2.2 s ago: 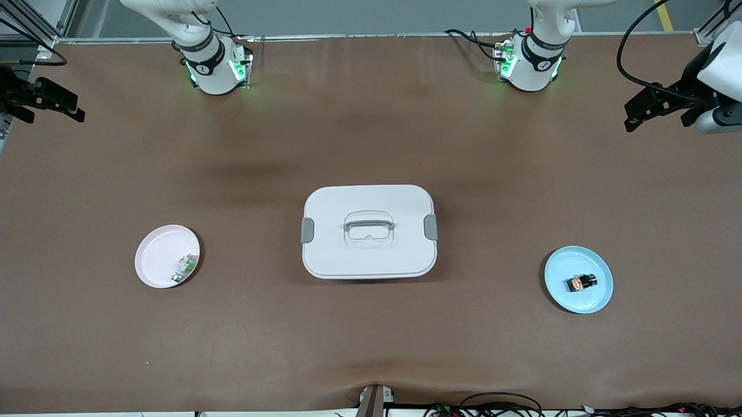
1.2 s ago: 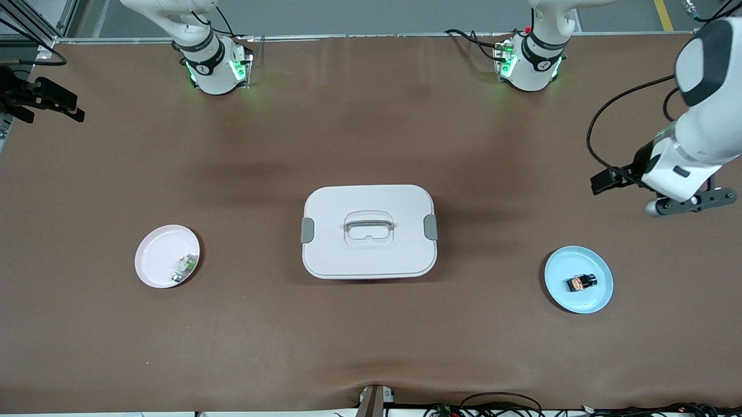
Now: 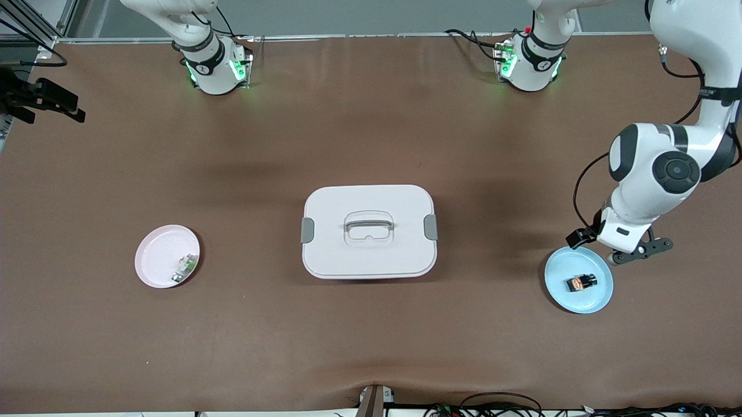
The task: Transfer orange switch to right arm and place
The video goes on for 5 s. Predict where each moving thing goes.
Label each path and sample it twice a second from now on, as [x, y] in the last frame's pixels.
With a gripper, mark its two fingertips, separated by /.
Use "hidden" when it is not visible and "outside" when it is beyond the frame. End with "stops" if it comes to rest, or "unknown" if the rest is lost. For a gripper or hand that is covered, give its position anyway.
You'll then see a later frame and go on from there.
orange and black switch: [582, 283] [582, 283] [582, 283] [582, 283] [582, 283] [582, 283] [582, 283] [582, 283] [565, 276] [537, 265] [509, 255]
robot's left gripper: [574, 246]/[607, 236] [578, 263]/[612, 255] [576, 275]/[609, 268] [571, 280]/[604, 274] [569, 282]/[602, 277] [566, 282]/[598, 277] [567, 283]/[599, 278] [571, 285]/[598, 281] [572, 289]/[595, 285] [553, 277]/[577, 273] [504, 261]/[523, 252]
robot's right gripper: [36, 119]/[82, 118] [36, 119]/[82, 118] [35, 119]/[82, 118] [33, 119]/[80, 119] [31, 120]/[78, 120] [31, 120]/[78, 120] [31, 121]/[78, 120] [31, 121]/[78, 120] [31, 121]/[78, 120] [17, 114]/[63, 117] [25, 118]/[71, 119]

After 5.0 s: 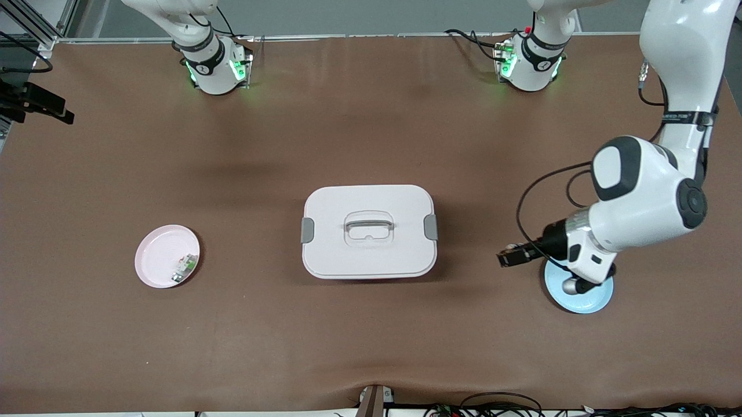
orange and black switch: [509, 255] [443, 227] [388, 208] [366, 205] [341, 201] [334, 199] [330, 197] stops
robot's left gripper: [504, 261]/[523, 252] [436, 234]/[455, 222] [380, 213]/[398, 196] [360, 218]/[367, 191] [338, 214]/[340, 184] [333, 210]/[334, 180] [328, 207]/[331, 178] stops
robot's right gripper: [25, 118]/[71, 119] [57, 127]/[96, 124] [116, 149]/[147, 144] [191, 168]/[217, 163] [268, 184]/[293, 183] [288, 179]/[319, 178] [274, 181]/[306, 181] [284, 197]/[315, 202] [290, 195]/[322, 198] [305, 186]/[338, 188] [311, 190]/[343, 191]

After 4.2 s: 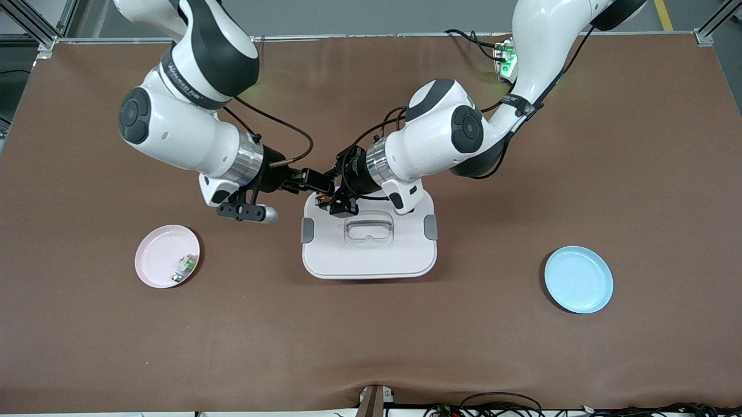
orange and black switch: [325, 197] [326, 197] [326, 197] [327, 198] [330, 198] [330, 198] [303, 197] [260, 199] [197, 214] [137, 230] [123, 244]
robot's left gripper: [322, 206]/[326, 178] [324, 207]/[327, 179] [324, 208]/[327, 180] [325, 210]/[328, 181] [326, 212]/[329, 180] [329, 216]/[333, 177] [368, 227]/[376, 190] [436, 228]/[460, 198] [542, 232]/[576, 209] [594, 209]/[637, 194] [610, 189]/[659, 178]
robot's right gripper: [299, 189]/[332, 192] [307, 189]/[339, 190] [313, 191]/[343, 192] [325, 195]/[338, 195] [327, 197]/[340, 197] [330, 196]/[342, 196] [319, 190]/[331, 189] [250, 192]/[264, 187] [187, 211]/[200, 202] [123, 231]/[134, 220] [103, 249]/[113, 238]

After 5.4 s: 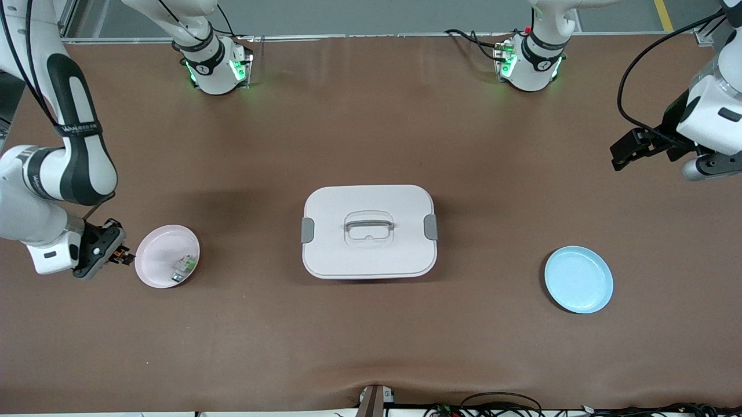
orange and black switch: [125, 257] [143, 262] [154, 265] [158, 266] stops
robot's right gripper: [114, 260]/[123, 249] [133, 266]/[140, 256] [146, 268]/[153, 259] [150, 269]/[157, 259] [148, 273]/[158, 258] [137, 280]/[158, 252] [130, 257]/[155, 233] [125, 219]/[158, 204] [97, 170]/[133, 162] [51, 149]/[92, 146] [24, 148]/[67, 150]

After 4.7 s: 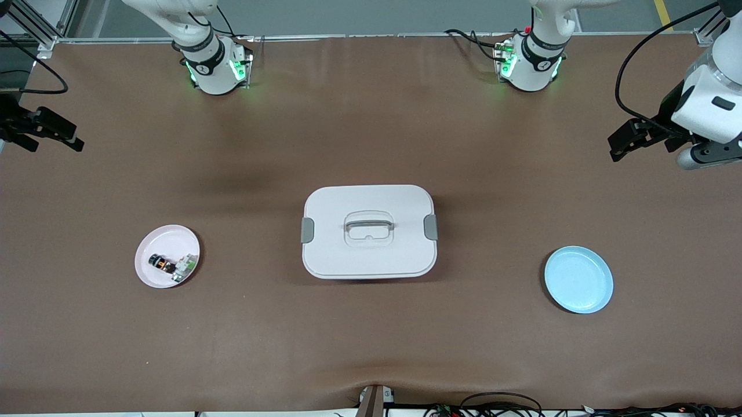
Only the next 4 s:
robot's right gripper: [38, 148]/[80, 148] [11, 151]/[57, 153] [3, 162]/[50, 165] [6, 165]/[53, 167] [3, 165]/[50, 167] [4, 163]/[52, 165] [18, 136]/[64, 138] stops

